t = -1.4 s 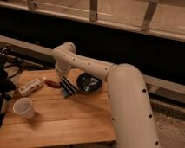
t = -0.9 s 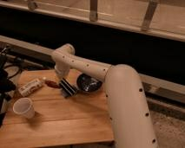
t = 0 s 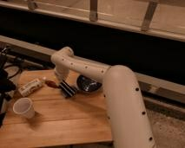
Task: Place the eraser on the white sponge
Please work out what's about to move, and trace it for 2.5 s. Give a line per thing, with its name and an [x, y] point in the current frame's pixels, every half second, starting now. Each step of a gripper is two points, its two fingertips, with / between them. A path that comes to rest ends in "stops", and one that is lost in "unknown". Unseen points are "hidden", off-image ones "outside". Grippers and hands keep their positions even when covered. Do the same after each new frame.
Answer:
black eraser with white stripes: [67, 89] [67, 89] [66, 90] [66, 90] [64, 90] [63, 90]
robot's right gripper: [57, 84]/[62, 81] [56, 86]/[62, 81] [55, 87]/[61, 81] [54, 88]/[61, 81] [54, 87]/[57, 83] [53, 87]/[55, 84]

